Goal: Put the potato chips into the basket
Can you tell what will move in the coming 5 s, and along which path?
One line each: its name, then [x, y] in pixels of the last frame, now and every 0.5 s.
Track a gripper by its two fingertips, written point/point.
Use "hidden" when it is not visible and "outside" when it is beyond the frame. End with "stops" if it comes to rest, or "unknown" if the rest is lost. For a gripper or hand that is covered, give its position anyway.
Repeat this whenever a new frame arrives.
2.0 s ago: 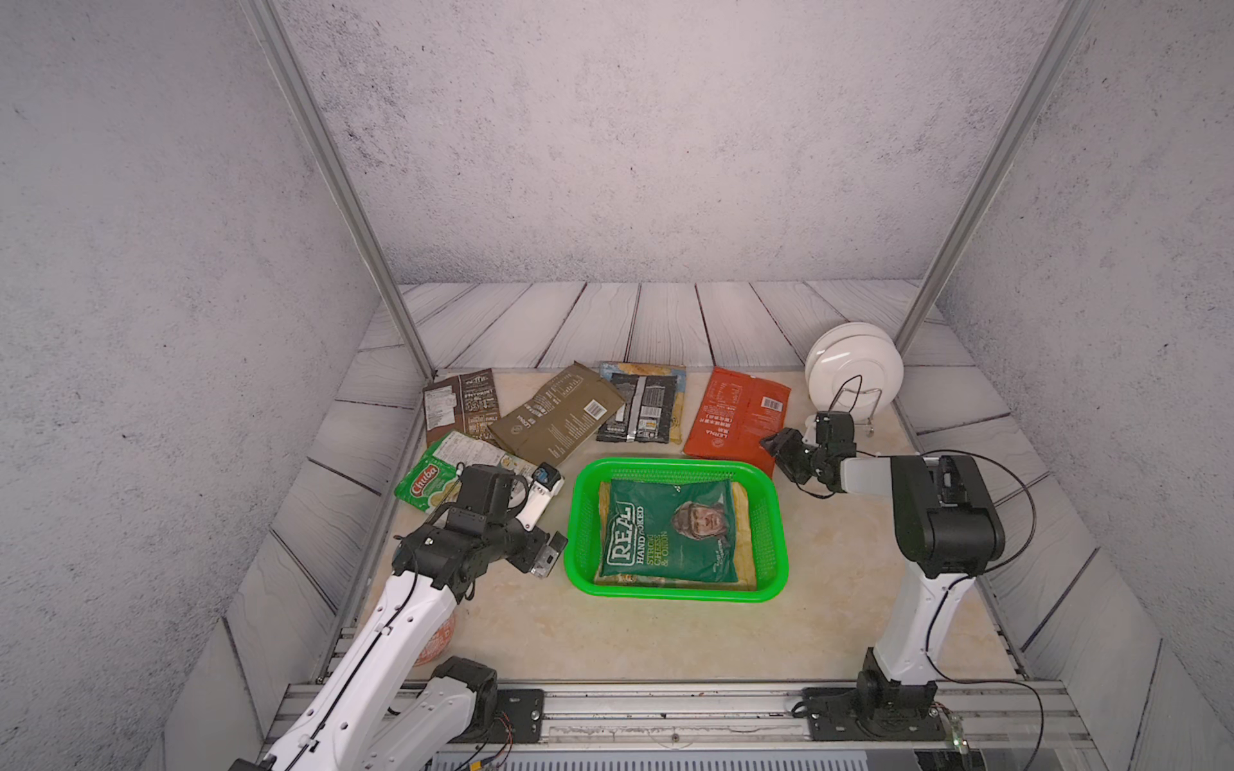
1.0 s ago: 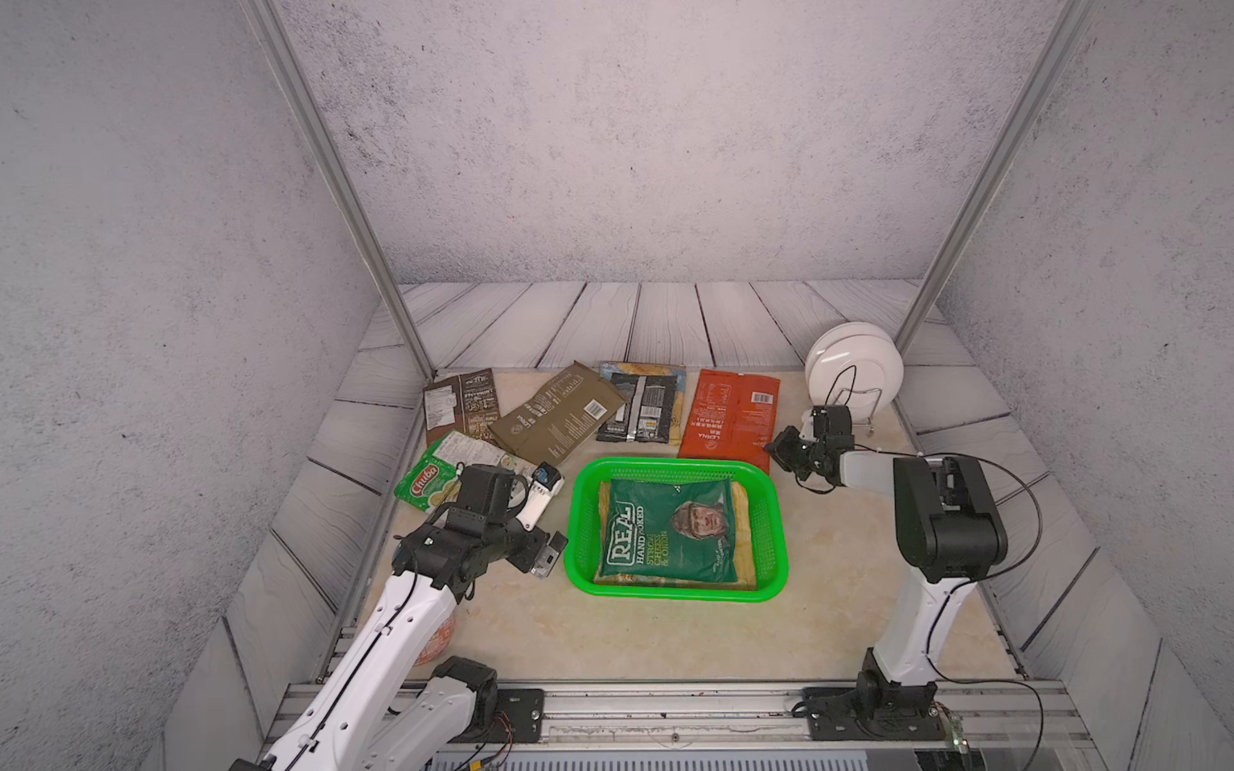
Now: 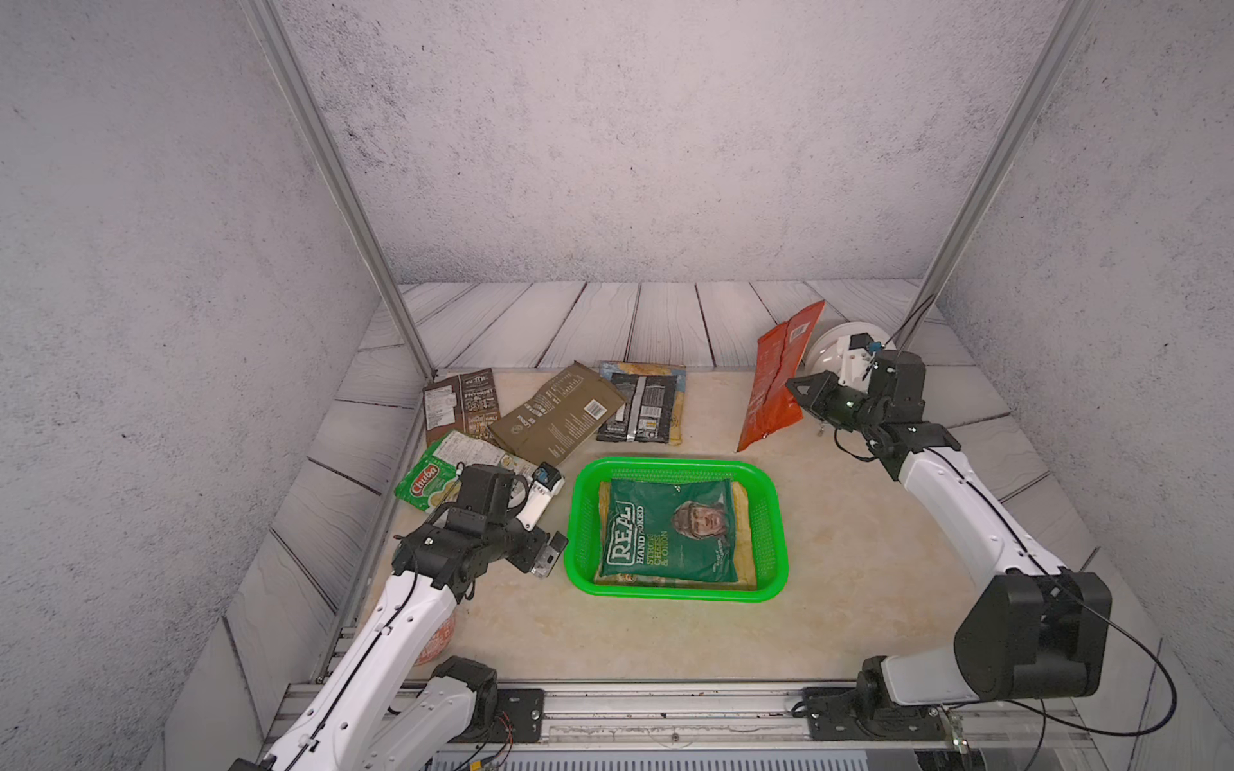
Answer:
red and cream cassava chips bag: [777, 376] [759, 389] [725, 417] [691, 445] [684, 452] [683, 453] [684, 453] [684, 474] [665, 497] [668, 520] [670, 533]
robot's left gripper: [522, 512]/[565, 543] [524, 483]/[567, 518] [550, 470]/[589, 513] [590, 485]/[621, 536] [621, 484]/[644, 545] [636, 482]/[659, 541] [643, 483]/[654, 505] [637, 487]/[638, 489] [616, 503]/[617, 505] [615, 528]/[615, 530] [615, 535]/[615, 537]
robot's right gripper: [786, 383]/[787, 384] [778, 382]/[779, 383] [722, 438]/[723, 438] [696, 460]/[697, 461] [678, 461]/[679, 462] [673, 457]/[674, 458] [665, 458]/[666, 459] [689, 462]/[704, 468] [790, 492]/[822, 480] [768, 491]/[805, 488] [752, 489]/[778, 487]

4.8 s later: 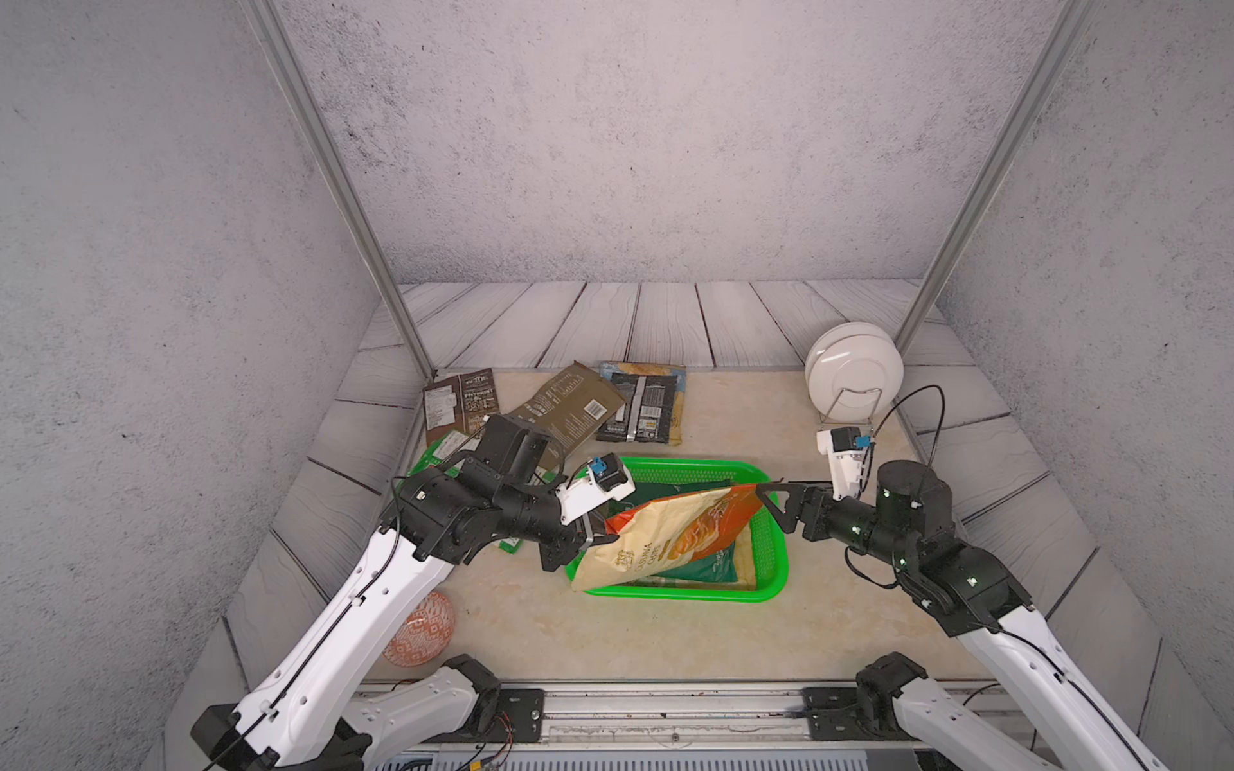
robot's left gripper: [615, 534]/[615, 536] [613, 539]/[614, 541] [613, 528]/[614, 530] [615, 516]/[616, 518] [617, 520]/[618, 522] [585, 490]/[609, 516] [590, 481]/[611, 507] [608, 504]/[621, 536] [622, 504]/[636, 534] [605, 491]/[624, 517] [590, 486]/[611, 511]
robot's right gripper: [756, 489]/[787, 487] [747, 494]/[764, 487] [756, 494]/[760, 489] [764, 511]/[764, 511] [756, 520]/[757, 520] [746, 490]/[755, 491] [752, 470]/[769, 474] [747, 511]/[762, 514] [719, 513]/[735, 519] [711, 509]/[728, 514] [713, 501]/[732, 504]

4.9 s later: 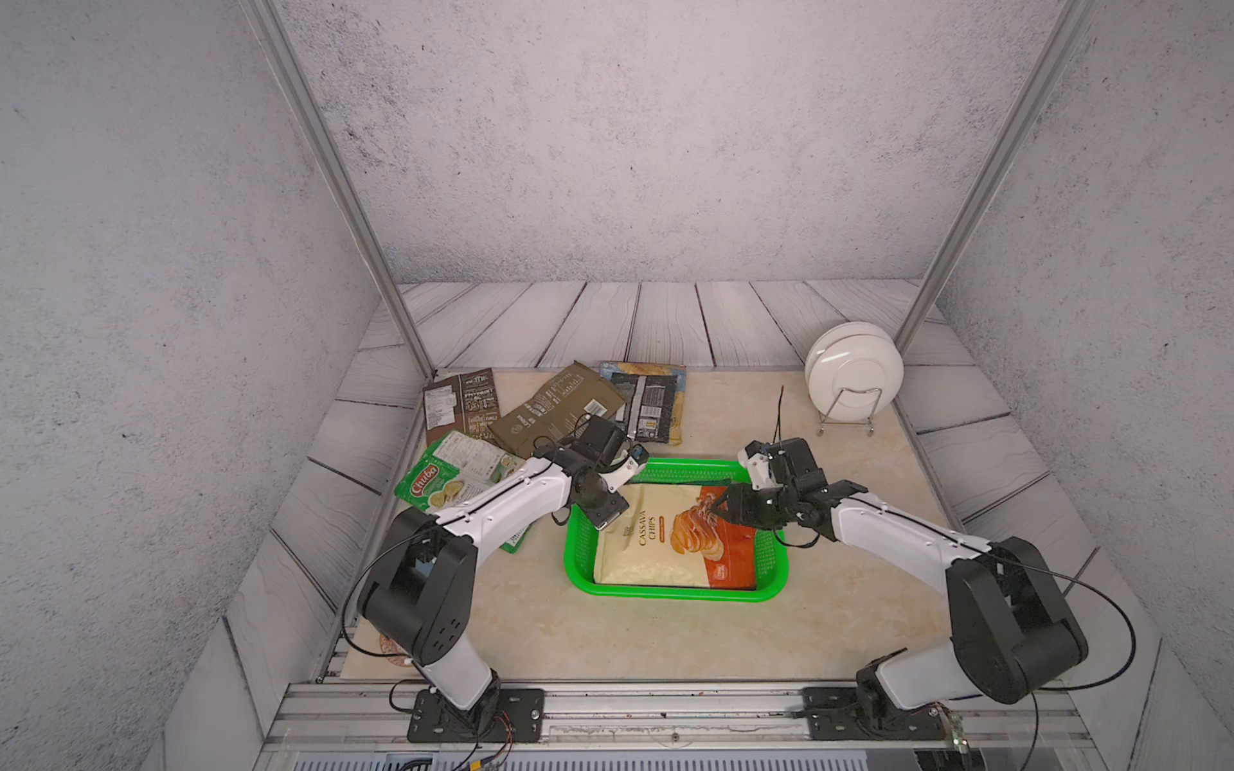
black snack bag: [636, 409] [636, 409] [636, 409] [636, 409] [636, 409] [634, 409] [630, 409] [642, 407] [673, 388] [705, 397] [720, 475]
robot's left gripper: [594, 490]/[614, 514] [551, 451]/[582, 478] [504, 486]/[543, 503] [509, 509]/[549, 527] stops
robot's right gripper: [712, 508]/[730, 512] [721, 462]/[740, 464] [695, 427]/[715, 431] [662, 401]/[682, 407] [659, 399]/[679, 404] [650, 405]/[668, 412] [652, 406]/[657, 409] [662, 405]/[664, 406] [689, 377]/[690, 377] [724, 387]/[726, 388] [755, 488]/[756, 488]

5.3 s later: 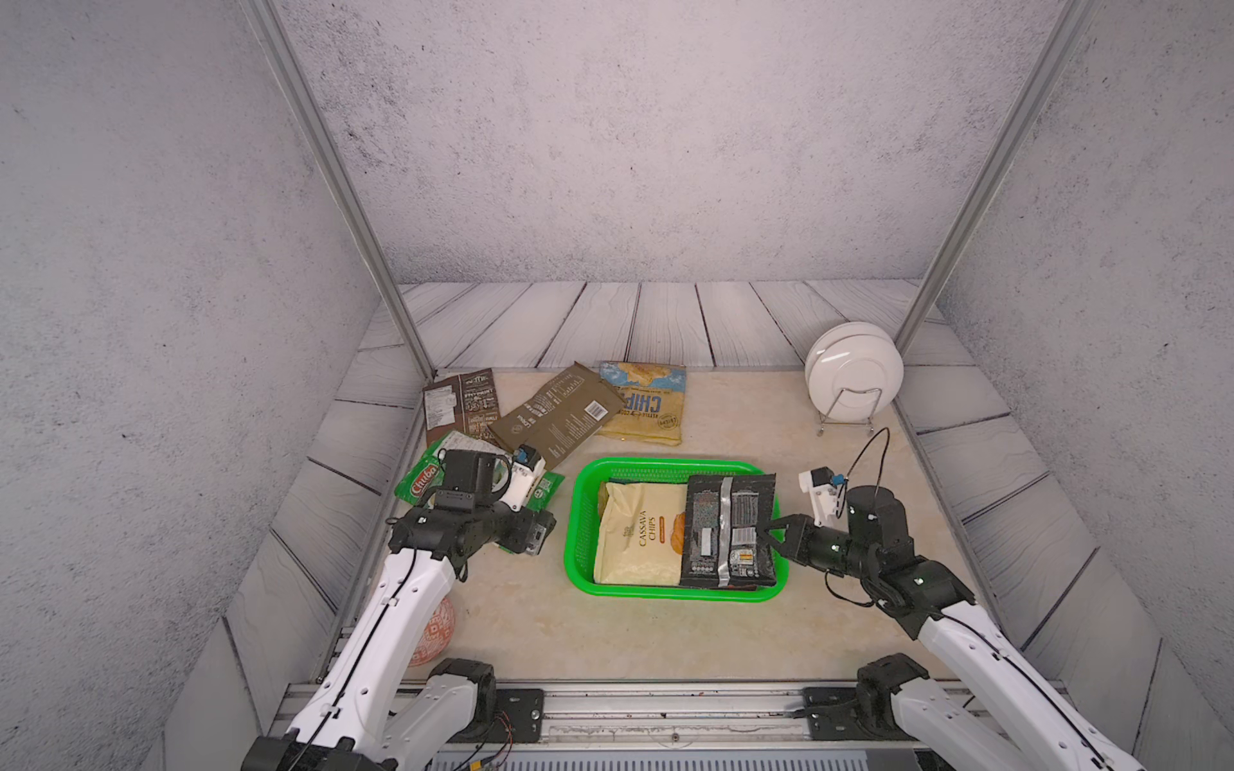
yellow and blue chips bag: [638, 403] [638, 403] [638, 403] [638, 403] [638, 403] [638, 403] [638, 403] [638, 402] [645, 401] [687, 369] [712, 354]
robot's right gripper: [758, 528]/[759, 528] [751, 531]/[753, 532] [763, 517]/[782, 520] [739, 474]/[758, 478] [692, 397]/[711, 403] [672, 394]/[690, 400] [667, 402]/[684, 409] [665, 398]/[674, 404] [672, 401]/[674, 403] [699, 356]/[701, 358] [727, 351]/[728, 353]

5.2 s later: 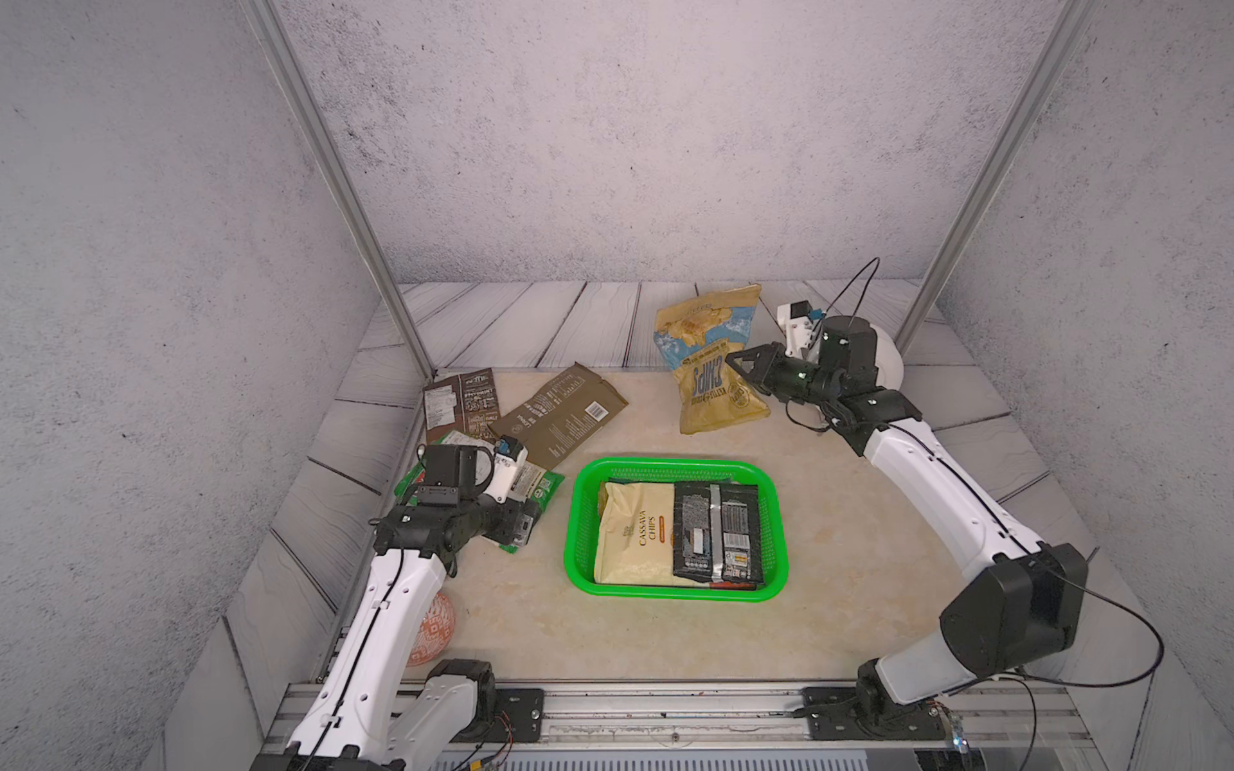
yellow and blue chips bag: [712, 359] [710, 441] [717, 490] [687, 513] [673, 522] [666, 522] stops
robot's right gripper: [725, 359]/[727, 360] [737, 439]/[739, 439] [744, 491]/[746, 490] [724, 517]/[725, 514] [704, 529]/[705, 526] [677, 523]/[683, 508] [677, 480]/[701, 455] [650, 497]/[676, 486] [705, 533]/[737, 527] [702, 534]/[723, 532] [706, 534]/[718, 533]

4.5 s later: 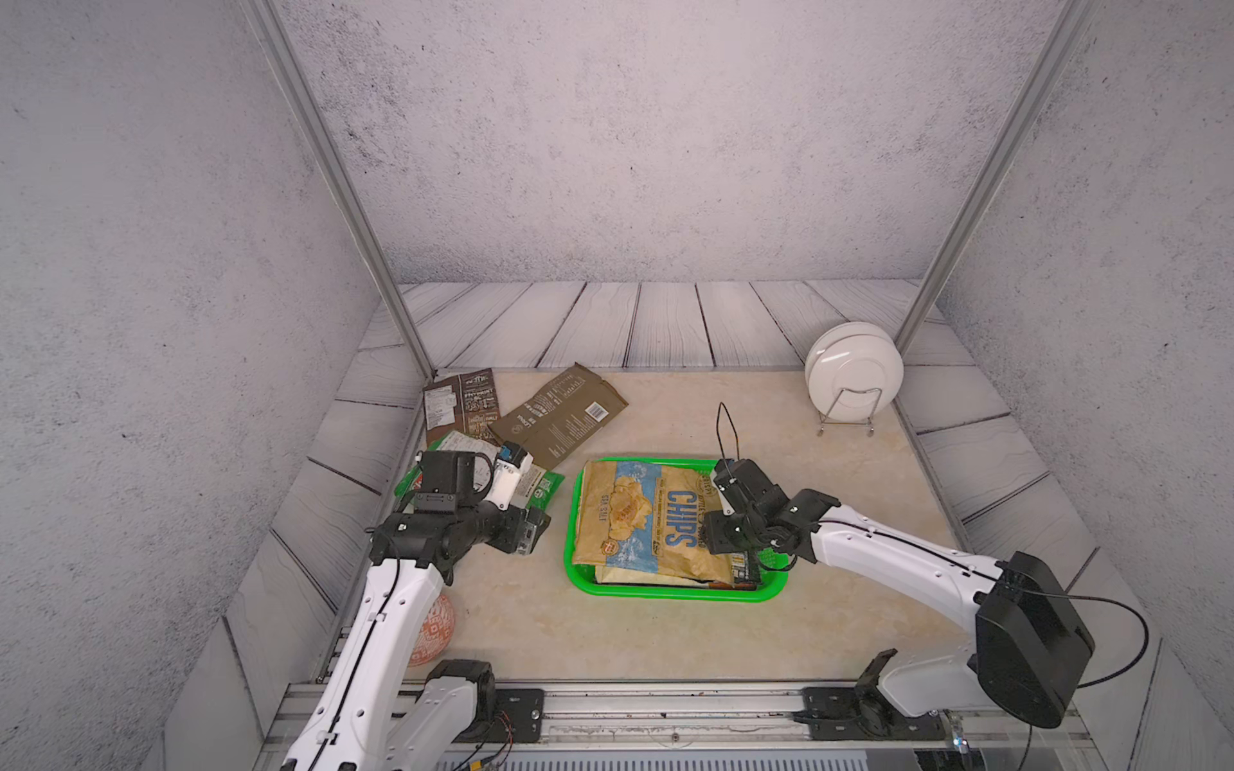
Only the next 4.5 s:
green and white bag with barcode: [513, 503] [513, 503] [513, 503] [513, 503] [513, 503] [513, 503] [513, 503] [511, 503] [506, 499] [494, 478]
robot's left gripper: [507, 504]/[548, 521] [507, 504]/[548, 521] [507, 504]/[548, 521] [507, 504]/[548, 521] [506, 504]/[547, 521] [494, 495]/[530, 513] [503, 522]/[532, 543] [503, 518]/[525, 536] [512, 530]/[512, 530] [498, 489]/[499, 490]
robot's right gripper: [702, 534]/[723, 532] [706, 534]/[718, 533] [727, 533]/[728, 532] [742, 534]/[743, 533] [725, 532]/[745, 527] [731, 516]/[753, 512] stops

